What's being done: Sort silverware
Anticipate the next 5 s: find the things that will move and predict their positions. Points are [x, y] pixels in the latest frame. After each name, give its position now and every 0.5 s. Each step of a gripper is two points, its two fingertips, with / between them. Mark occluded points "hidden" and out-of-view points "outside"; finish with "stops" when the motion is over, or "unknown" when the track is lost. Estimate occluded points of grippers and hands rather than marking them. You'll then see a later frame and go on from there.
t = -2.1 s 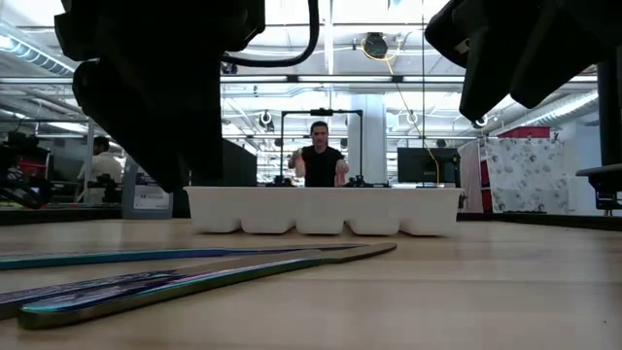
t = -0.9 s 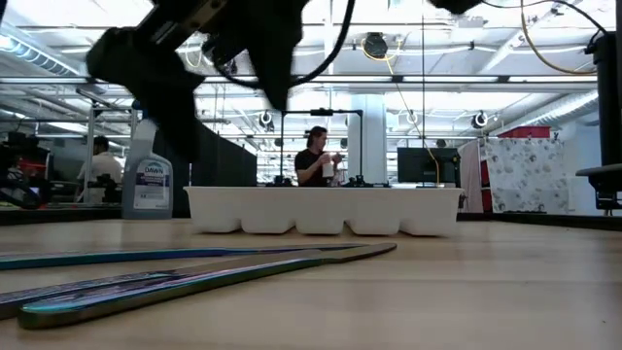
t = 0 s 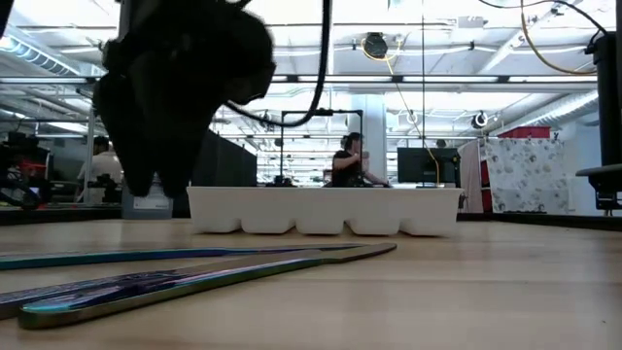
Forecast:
iridescent table knife: [155, 256] [155, 256] [155, 256] [155, 256] [155, 256] [155, 256] [155, 256] [155, 256] [131, 259] [121, 261] [121, 261]
iridescent table knife: [199, 281] [199, 281] [199, 281] [199, 281] [199, 281] [199, 281] [203, 281] [313, 263] stops
iridescent table knife: [136, 280] [136, 280] [136, 280] [136, 280] [136, 280] [136, 280] [136, 280] [136, 280] [122, 276] [117, 274] [117, 274]
iridescent table knife: hidden hidden hidden hidden hidden hidden [14, 313] [235, 301] [228, 301] stops
robot's left gripper: [135, 198]/[163, 200] [177, 91]/outside [54, 100]/[216, 85] outside/[86, 148] outside outside outside [221, 292]/[327, 274] [195, 230]/[279, 224] [105, 240]/[194, 238] [54, 246]/[207, 248]

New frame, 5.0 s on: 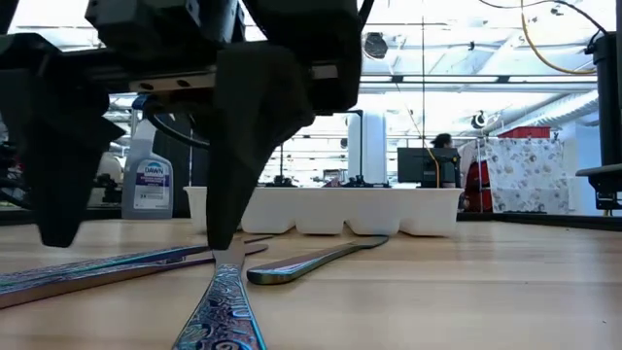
iridescent table knife: [121, 261] [121, 261] [121, 261] [129, 261] [148, 261] [155, 261] [141, 252] [151, 249] stops
iridescent table knife: [309, 262] [309, 262] [309, 262] [313, 262] [321, 263] stops
iridescent table knife: [117, 274] [117, 274] [117, 274] [121, 274] [132, 272] stops
iridescent table knife: [224, 301] [224, 301] [224, 301] [230, 301] [243, 301] [248, 301] [236, 301] stops
robot's left gripper: [54, 246]/[207, 248] [76, 254]/[175, 269] [66, 263]/[114, 282] [42, 275]/[57, 285] [71, 297]/[78, 307] [64, 285]/[65, 285] [8, 252]/[8, 252] [82, 227]/[82, 227] [108, 197]/[99, 211] [130, 223]/[123, 232] [145, 246]/[145, 246]

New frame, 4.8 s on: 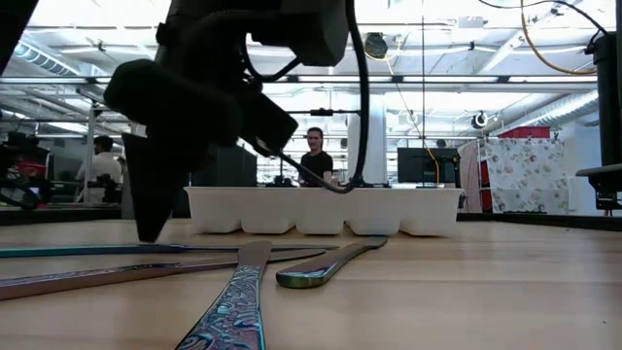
iridescent table knife: [151, 249] [150, 250] [135, 259] [126, 264] [126, 264] [126, 264] [126, 264] [126, 264] [135, 258] [141, 253] [142, 250]
iridescent table knife: [326, 263] [326, 263] [326, 263] [326, 263] [326, 263] [326, 263] [326, 263] [326, 263] [330, 265] [339, 266] [353, 266]
iridescent table knife: [237, 301] [237, 301] [237, 301] [236, 301] [236, 301] [236, 301] [235, 301] [233, 301] [250, 300] [268, 300] [286, 301]
robot's left gripper: [148, 238]/[147, 241] [137, 259]/[137, 260] [51, 240]/[50, 240] [52, 171]/[50, 165] [89, 201]/[157, 187] [62, 259]/[114, 266] [27, 309]/[48, 324] [54, 302]/[56, 304] [66, 279]/[68, 281] [111, 250]/[113, 251] [110, 247]/[110, 247]

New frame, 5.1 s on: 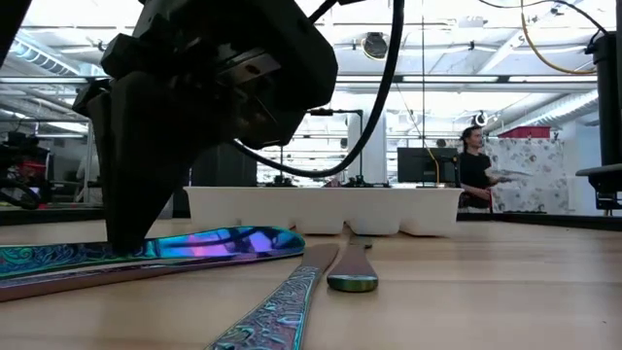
iridescent table knife: [143, 250] [148, 247] [152, 246] [157, 248] [161, 249] [163, 250] [167, 251] [156, 258] [151, 262] [153, 260] [157, 257]
robot's left gripper: [112, 247]/[112, 247] [136, 238]/[136, 238] [145, 239]/[145, 239] [158, 240]/[158, 240] [171, 241]/[171, 241] [175, 241]/[175, 241] [190, 242]/[190, 242] [195, 242]/[195, 242] [132, 244]/[154, 246] [97, 269]/[157, 284] [126, 287]/[135, 294]
robot's right gripper: outside outside outside outside [466, 73]/[445, 98] [420, 148]/[401, 167] [356, 190]/[345, 203] [341, 196]/[333, 205] [384, 119]/[370, 138] [441, 1]/[421, 29] outside/[420, 23]

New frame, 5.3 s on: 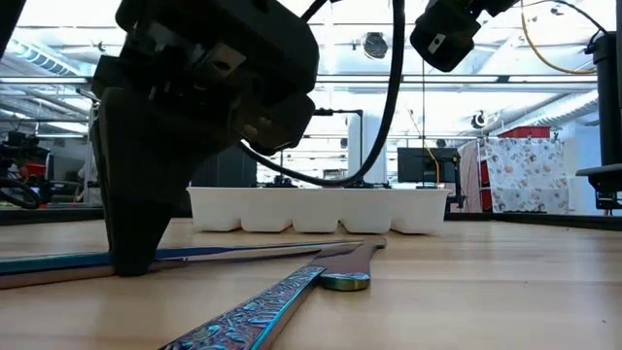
iridescent table knife: [160, 255] [181, 224] [238, 157] [305, 145] [327, 166] hidden hidden hidden hidden hidden hidden
robot's left gripper: [128, 287]/[129, 288] [166, 238]/[166, 238] [208, 147]/[209, 147] [327, 139]/[328, 139] [330, 155]/[331, 155] [314, 192]/[316, 192] [325, 204]/[328, 203] [320, 207]/[325, 206] [314, 193]/[333, 191] [312, 165]/[318, 164] [311, 176]/[311, 176]
robot's right gripper: outside/[420, 23] outside/[418, 21] outside outside outside outside outside outside outside outside outside

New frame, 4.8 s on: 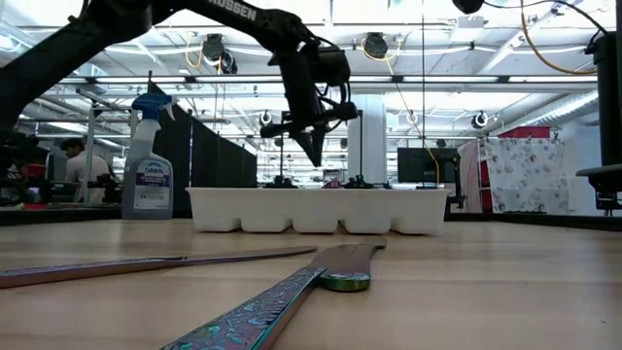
robot's left gripper: [318, 163]/[318, 163] [315, 182]/[315, 182] [310, 197]/[310, 197] [314, 197]/[314, 197] [297, 176]/[298, 176] [291, 160]/[333, 151] [247, 117]/[352, 89] [279, 146]/[376, 116] [342, 160]/[386, 145] [281, 220]/[352, 207] [220, 298]/[320, 301]
robot's right gripper: outside outside outside outside outside outside outside/[460, 22] outside/[461, 19] outside/[459, 23] [458, 2]/[457, 28] outside/[460, 24]

